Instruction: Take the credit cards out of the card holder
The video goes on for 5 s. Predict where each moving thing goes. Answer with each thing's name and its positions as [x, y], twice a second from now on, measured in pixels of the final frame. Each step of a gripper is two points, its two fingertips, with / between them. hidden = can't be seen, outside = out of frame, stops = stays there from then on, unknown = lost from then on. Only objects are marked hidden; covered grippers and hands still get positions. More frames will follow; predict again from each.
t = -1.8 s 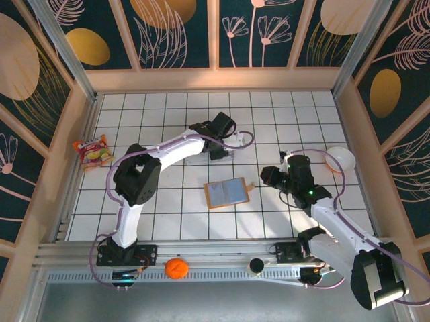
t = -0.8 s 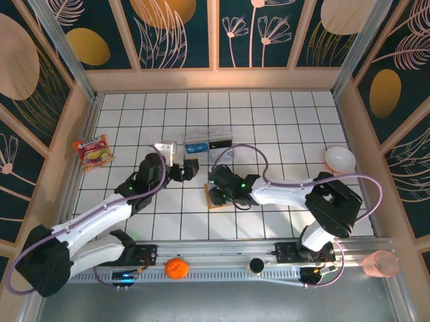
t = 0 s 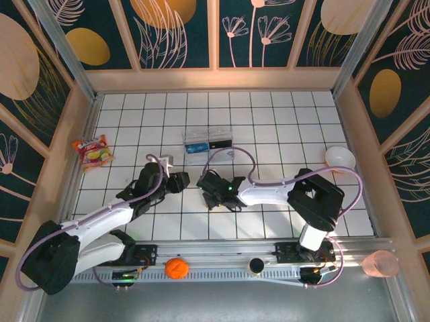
robot's left gripper: [180, 175]/[188, 173] [203, 190]/[204, 190] stops
robot's right gripper: [211, 195]/[211, 194] [209, 192]/[209, 192] [210, 194]/[210, 194] [224, 190]/[224, 190] [237, 186]/[243, 186] [214, 192]/[217, 191] [231, 197]/[234, 196] [241, 191]/[244, 191] [213, 193]/[217, 192] [215, 190]/[218, 190] [216, 190]/[217, 190]

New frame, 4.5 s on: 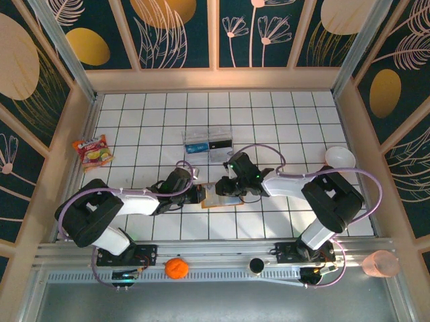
white patterned credit card: [212, 195] [212, 195] [212, 195] [212, 195] [212, 195] [212, 195] [212, 195] [213, 194] [220, 194] stops
robot's left gripper: [206, 191]/[206, 191] [206, 191]/[207, 191] [207, 191]/[207, 191] [207, 191]/[207, 191] [207, 191]/[207, 191] [207, 191]/[207, 191] [207, 191]/[207, 191] [207, 191]/[207, 191] [206, 191]/[206, 191] [207, 186]/[210, 186] [217, 191]/[217, 191]
robot's right gripper: [215, 190]/[218, 190] [216, 190]/[217, 190] [218, 191]/[218, 191] [218, 191]/[218, 191] [226, 192]/[226, 192] [217, 193]/[219, 193] [218, 192]/[220, 192] [218, 191]/[218, 192] [227, 192]/[227, 192] stops

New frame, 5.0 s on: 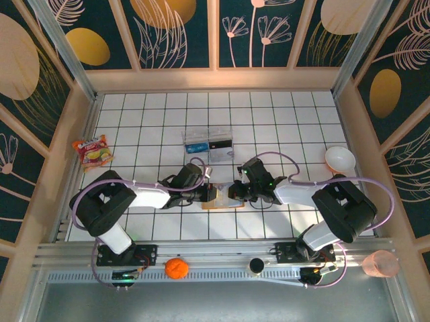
white patterned credit card: [221, 195] [221, 195] [222, 194] [226, 190] [227, 175] [221, 172] [221, 169] [229, 160] [226, 158] [222, 154] [221, 154]
robot's left gripper: [217, 191]/[217, 191] [218, 191]/[218, 191] [219, 191]/[219, 191] [215, 190]/[216, 190] [212, 171]/[217, 172] [216, 172]/[217, 173] [215, 172]/[215, 172] [228, 158]/[228, 158] [226, 154]/[226, 154] [225, 146]/[225, 146] [219, 148]/[219, 148]
robot's right gripper: [228, 194]/[228, 194] [224, 192]/[227, 192] [224, 192]/[225, 192] [229, 186]/[229, 186] [232, 173]/[232, 173] [226, 170]/[226, 170] [224, 171]/[226, 170] [252, 162]/[255, 162] [259, 165]/[262, 165] [263, 166]/[266, 167] [264, 168]/[267, 168]

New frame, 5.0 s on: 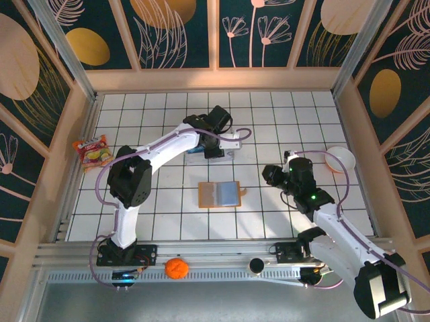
robot's left gripper: [219, 148]/[219, 148] [221, 148]/[221, 149] [221, 151]/[221, 151] [220, 152]/[220, 152] [222, 141]/[224, 150] [189, 90]/[211, 105] [109, 130]/[135, 121] [104, 155]/[127, 145] [108, 151]/[131, 143] stops
robot's right gripper: [264, 168]/[267, 168] [263, 168]/[266, 169] [263, 168]/[266, 169] [263, 169]/[266, 169] [262, 169]/[265, 170] [255, 163]/[273, 167] [261, 151]/[281, 157] [267, 140]/[289, 146] [286, 129]/[310, 133] [300, 138]/[323, 143] [287, 141]/[310, 142]

